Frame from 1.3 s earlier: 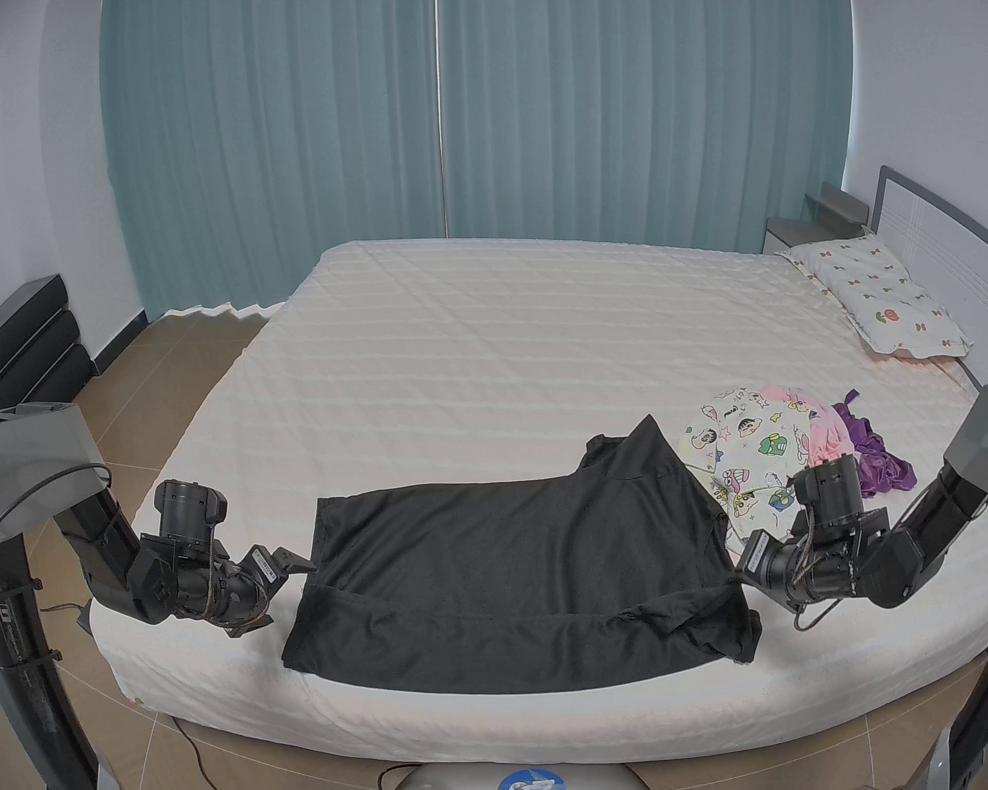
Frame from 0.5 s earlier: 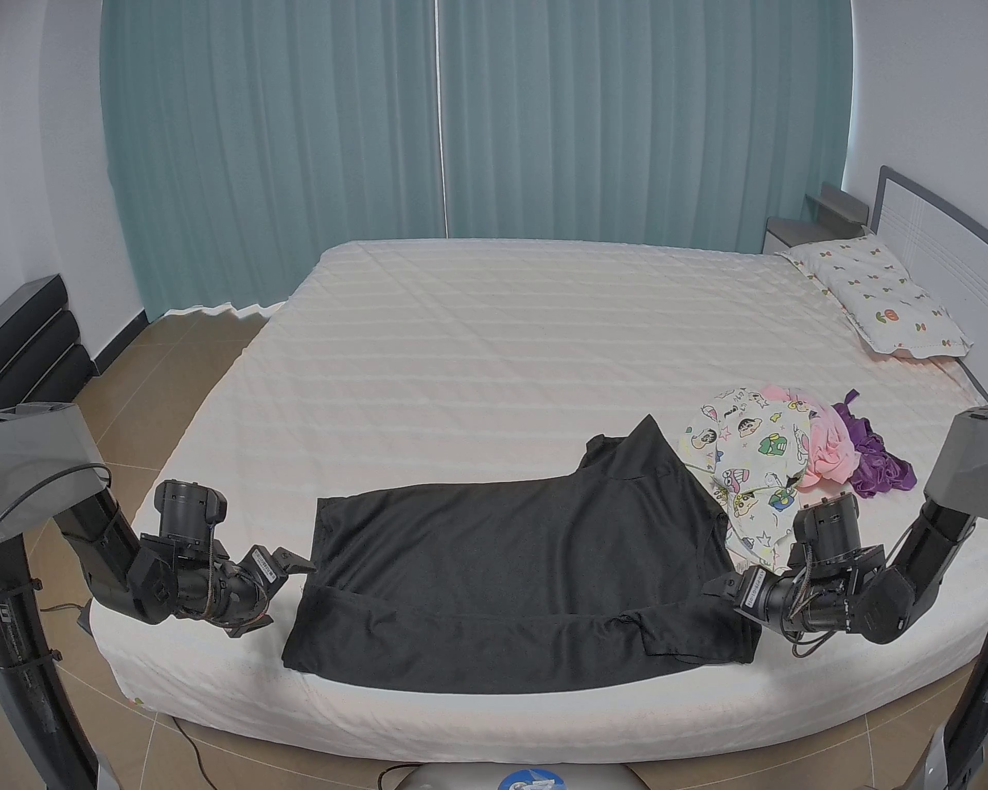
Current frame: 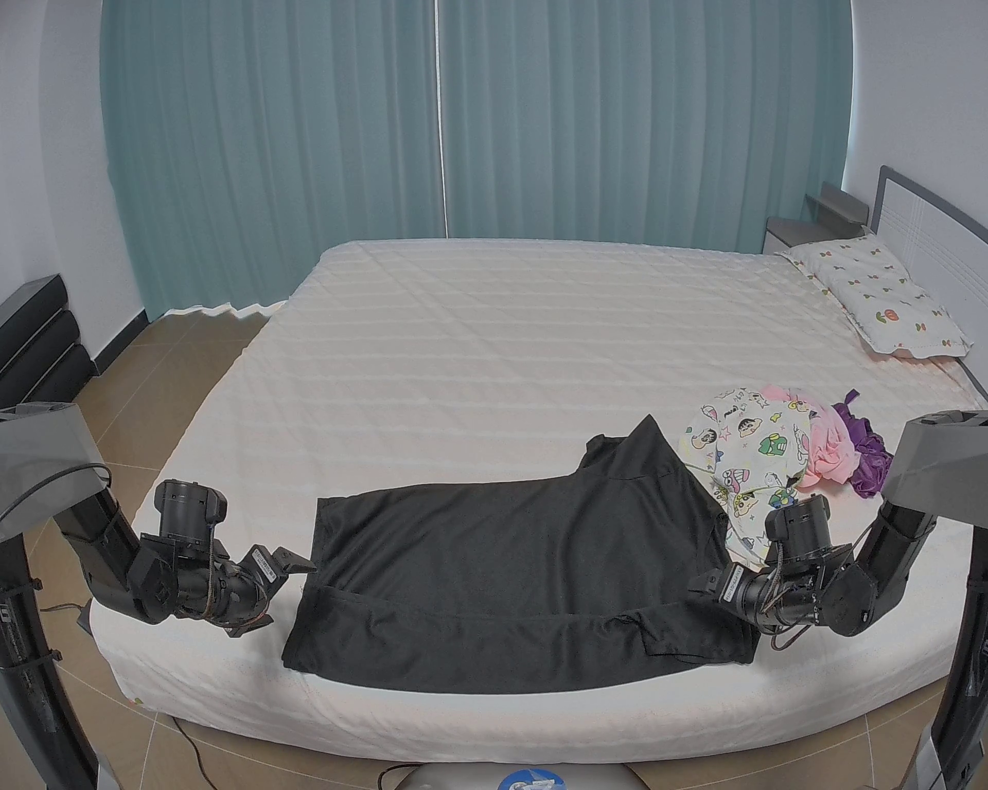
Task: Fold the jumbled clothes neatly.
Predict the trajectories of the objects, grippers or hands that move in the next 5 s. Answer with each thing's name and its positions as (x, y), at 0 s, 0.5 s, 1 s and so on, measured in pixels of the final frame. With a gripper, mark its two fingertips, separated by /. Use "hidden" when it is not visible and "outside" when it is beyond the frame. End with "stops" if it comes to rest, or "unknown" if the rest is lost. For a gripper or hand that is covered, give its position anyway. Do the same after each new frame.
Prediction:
robot's right gripper: (695, 585)/(738, 609) (731, 595)/(734, 597) (727, 566)/(752, 584) (684, 555)/(732, 591) (661, 603)/(708, 645) (661, 604)/(708, 648) (662, 598)/(706, 642) (687, 620)/(694, 627) (695, 624)/(697, 626) (693, 624)/(696, 626) (681, 618)/(729, 657)

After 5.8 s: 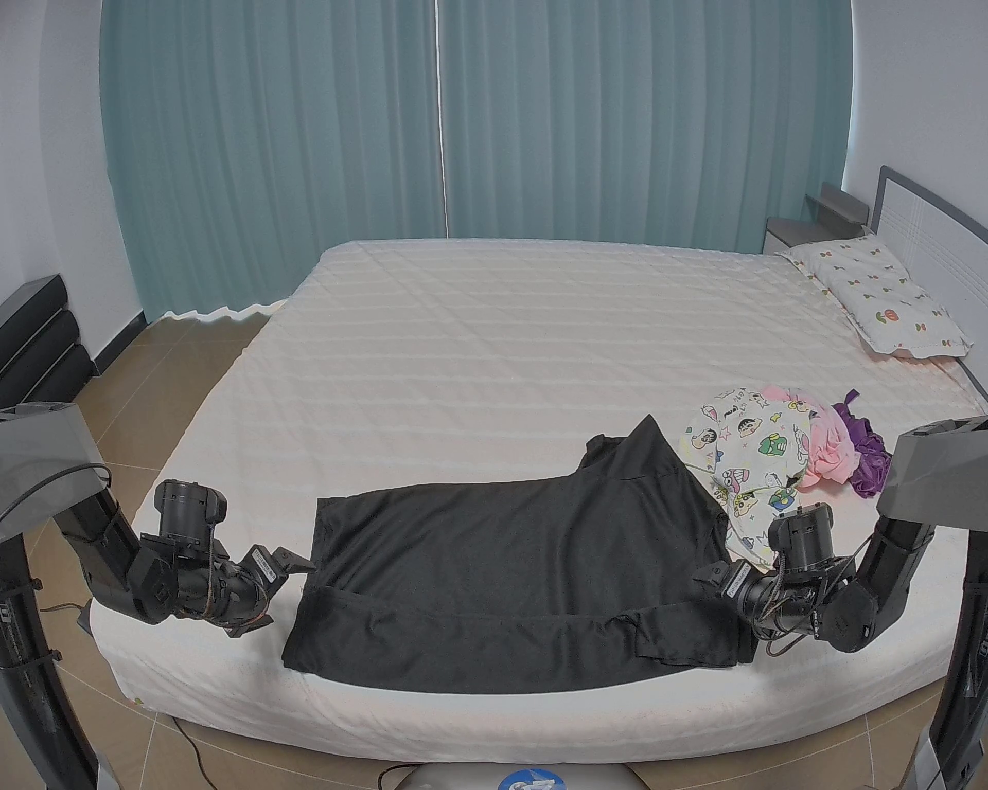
black T-shirt: (534, 574) (534, 574) (534, 574) (534, 574) (534, 574) (537, 595) stops
robot's left gripper: (271, 617)/(313, 568) (271, 617)/(312, 568) (271, 617)/(313, 568) (270, 612)/(311, 563) (273, 606)/(312, 553) (274, 567)/(314, 515) (298, 520)/(343, 477) (307, 527)/(353, 489) (320, 527)/(346, 508) (323, 519)/(325, 517) (301, 500)/(303, 498)
robot's right gripper: (698, 573)/(743, 611) (732, 596)/(735, 598) (732, 583)/(740, 590) (720, 524)/(760, 565) (715, 497)/(753, 539) (715, 507)/(754, 549) (713, 510)/(752, 550) (706, 504)/(748, 543) (691, 483)/(736, 519) (675, 472)/(724, 499) (670, 466)/(719, 486)

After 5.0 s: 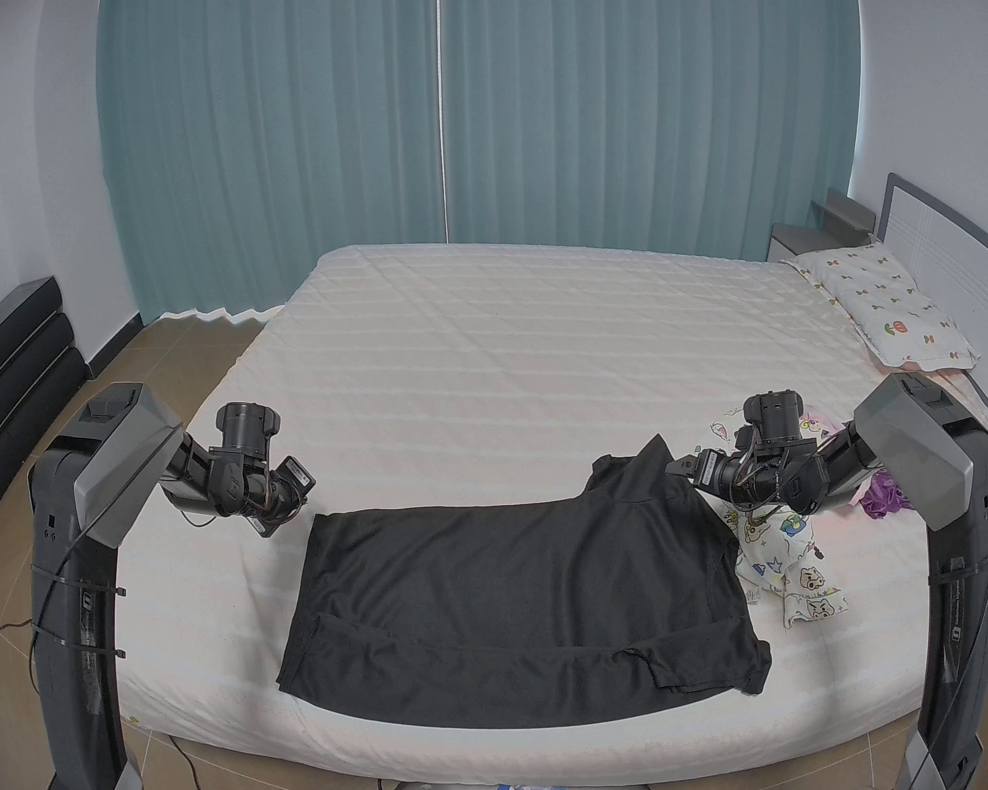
robot's left gripper: (301, 500)/(303, 498) (302, 503)/(304, 500) (303, 508)/(306, 505) (303, 507)/(305, 504) (311, 511)/(318, 505) (307, 530)/(355, 501) (332, 522)/(338, 518) (316, 507)/(319, 505) (301, 498)/(304, 496) (296, 502)/(298, 500) (293, 488)/(296, 486)
robot's right gripper: (670, 466)/(719, 486) (653, 465)/(701, 483) (656, 463)/(701, 482) (681, 477)/(683, 478) (694, 472)/(696, 473) (692, 474)/(694, 475) (693, 475)/(695, 477) (700, 466)/(702, 468) (706, 451)/(708, 452) (707, 454)/(709, 456) (732, 444)/(734, 445)

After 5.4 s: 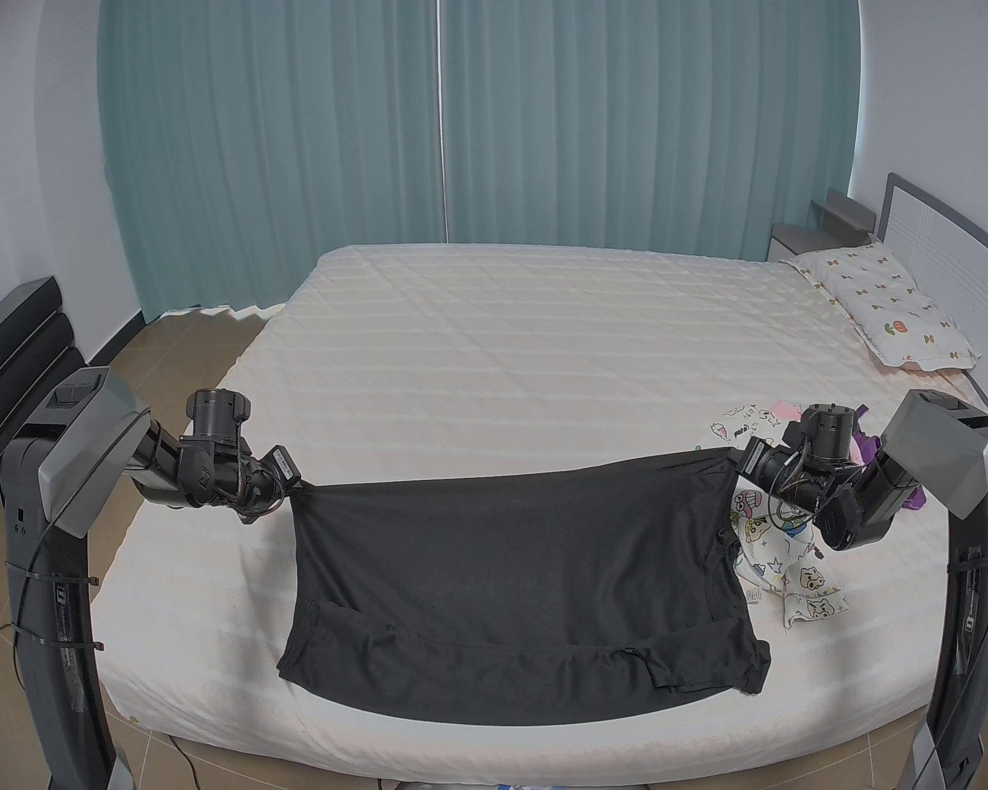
black T-shirt: (528, 588) (528, 607) (529, 625) (529, 636) stops
robot's left gripper: (296, 490)/(299, 487) (293, 513)/(295, 510) (291, 574)/(294, 573) (281, 605)/(284, 604) (270, 617)/(304, 611) (254, 613)/(298, 575) (264, 564)/(286, 498) (266, 569)/(293, 506) (266, 570)/(293, 507) (266, 577)/(297, 518) (274, 600)/(316, 549)
robot's right gripper: (736, 452)/(738, 454) (747, 485)/(749, 487) (749, 551)/(751, 552) (748, 596)/(751, 597) (734, 606)/(761, 607) (725, 557)/(769, 567) (681, 544)/(725, 556) (671, 564)/(712, 574) (708, 579)/(710, 579) (729, 594)/(732, 595) (715, 580)/(757, 595)

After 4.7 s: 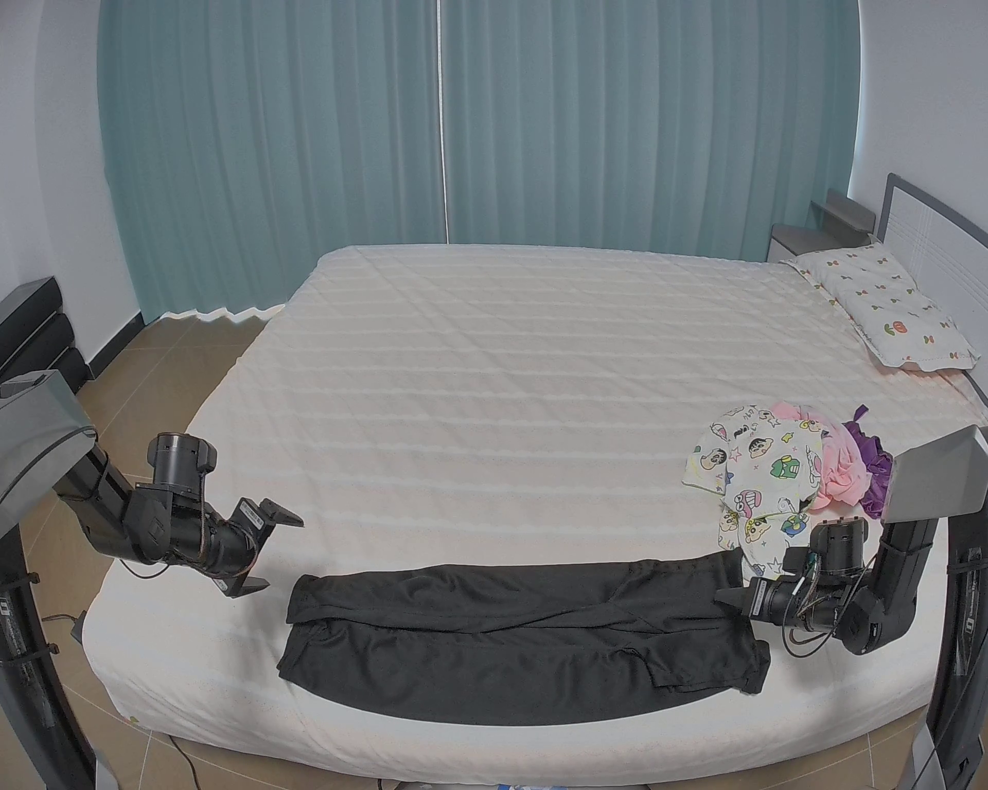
black T-shirt: (526, 639) (526, 639) (526, 639) (526, 638) (525, 637) (525, 637) (525, 637) (525, 637) (524, 634) (520, 621) (522, 619)
robot's left gripper: (268, 582)/(303, 525) (272, 615)/(321, 570) (282, 620)/(335, 583) (306, 606)/(309, 604) (306, 576)/(308, 573) (307, 574)/(309, 571) (307, 573)/(309, 571) (307, 571)/(309, 569) (307, 566)/(310, 564) (294, 503)/(296, 500) (296, 544)/(299, 542)
robot's right gripper: (716, 587)/(745, 594) (723, 574)/(763, 598) (722, 564)/(751, 607) (724, 566)/(756, 608) (717, 563)/(751, 606) (702, 570)/(736, 622) (691, 564)/(726, 616) (694, 576)/(722, 614) (709, 590)/(711, 593) (721, 500)/(722, 503) (726, 548)/(728, 550)

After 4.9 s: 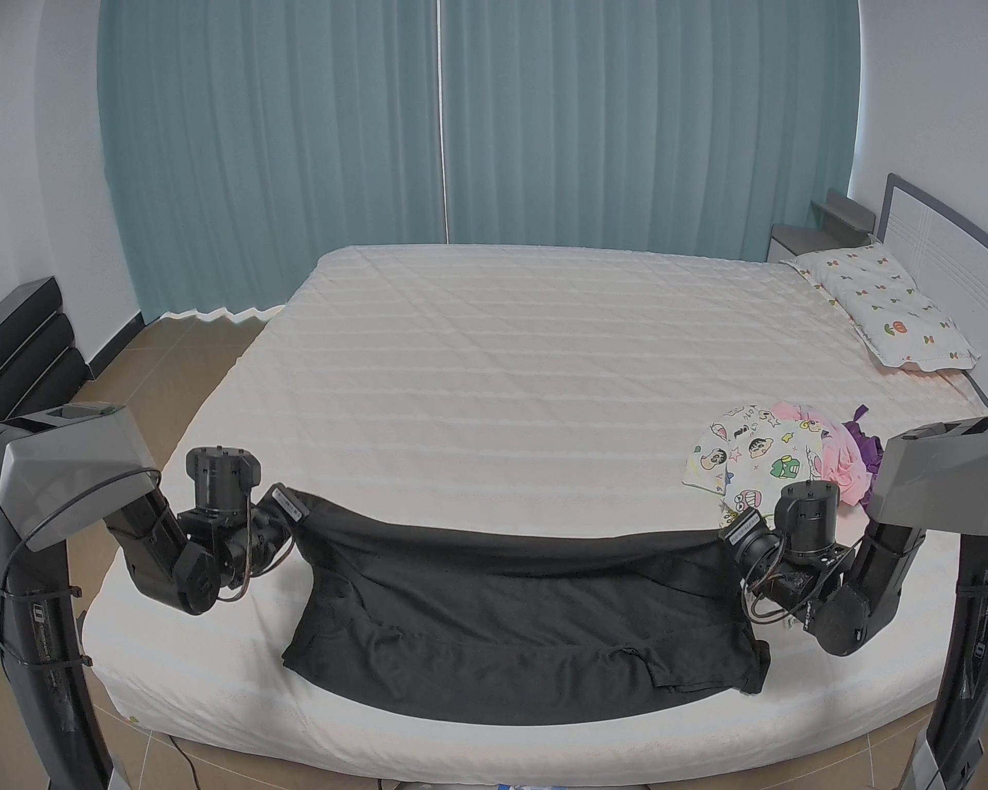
black T-shirt: (520, 616) (526, 634) (528, 636) (528, 636) (528, 636) (528, 636) (523, 640) stops
robot's left gripper: (294, 525)/(296, 522) (300, 583)/(303, 581) (281, 613)/(325, 588) (267, 634)/(320, 600) (274, 666)/(331, 644) (298, 656)/(306, 653) (275, 686)/(279, 685) (239, 688)/(295, 671) (247, 601)/(302, 565) (283, 602)/(340, 569) (297, 612)/(301, 611)
robot's right gripper: (725, 535)/(727, 537) (725, 587)/(727, 589) (710, 590)/(736, 616) (726, 564)/(759, 609) (736, 575)/(766, 622) (737, 576)/(767, 623) (736, 582)/(766, 628) stops

